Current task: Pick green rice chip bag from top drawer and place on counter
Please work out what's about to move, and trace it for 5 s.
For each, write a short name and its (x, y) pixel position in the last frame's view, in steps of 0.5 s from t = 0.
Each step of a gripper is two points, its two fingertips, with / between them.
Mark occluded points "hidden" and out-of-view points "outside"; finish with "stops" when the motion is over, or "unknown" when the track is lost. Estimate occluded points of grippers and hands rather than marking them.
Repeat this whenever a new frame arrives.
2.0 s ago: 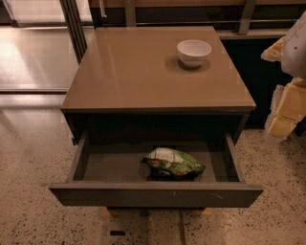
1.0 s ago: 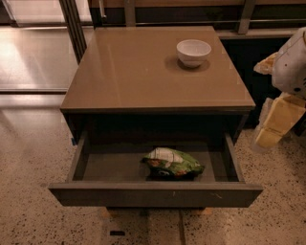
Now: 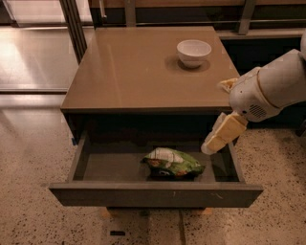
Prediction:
robot gripper: (205, 151)/(219, 85) (204, 155)/(222, 92) (194, 161)/(215, 104) (186, 169)/(207, 117) (181, 173)/(201, 125) (179, 172)/(199, 128) (178, 171)/(198, 130) (174, 170)/(195, 131) (171, 170)/(191, 132) (167, 171)/(187, 134) (168, 178)/(185, 144)

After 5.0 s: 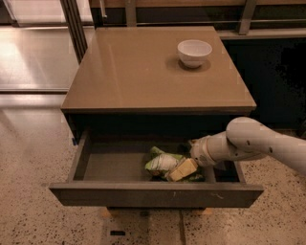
green rice chip bag: (173, 167) (174, 166) (175, 164) (177, 163) (180, 156) (183, 145) (185, 134) (186, 126) (183, 122) (178, 103) (175, 83)
robot gripper: (168, 178)/(185, 144) (168, 177)/(180, 149) (169, 172)/(176, 155) (170, 171)/(177, 155) (173, 163)/(180, 147) (176, 153)/(183, 135) (178, 143)/(185, 123) (177, 135)/(184, 114) (174, 131)/(181, 109) (170, 114)/(177, 90) (168, 94)/(175, 71)

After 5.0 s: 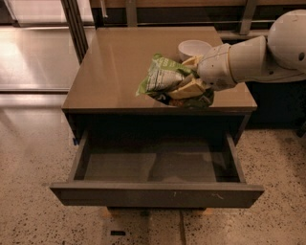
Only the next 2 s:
green rice chip bag: (175, 83) (169, 74) (164, 69) (160, 69) (160, 69)
robot gripper: (168, 94)/(175, 71) (162, 84)/(168, 61) (157, 78)/(163, 58) (153, 78)/(159, 58) (153, 78)/(159, 58)

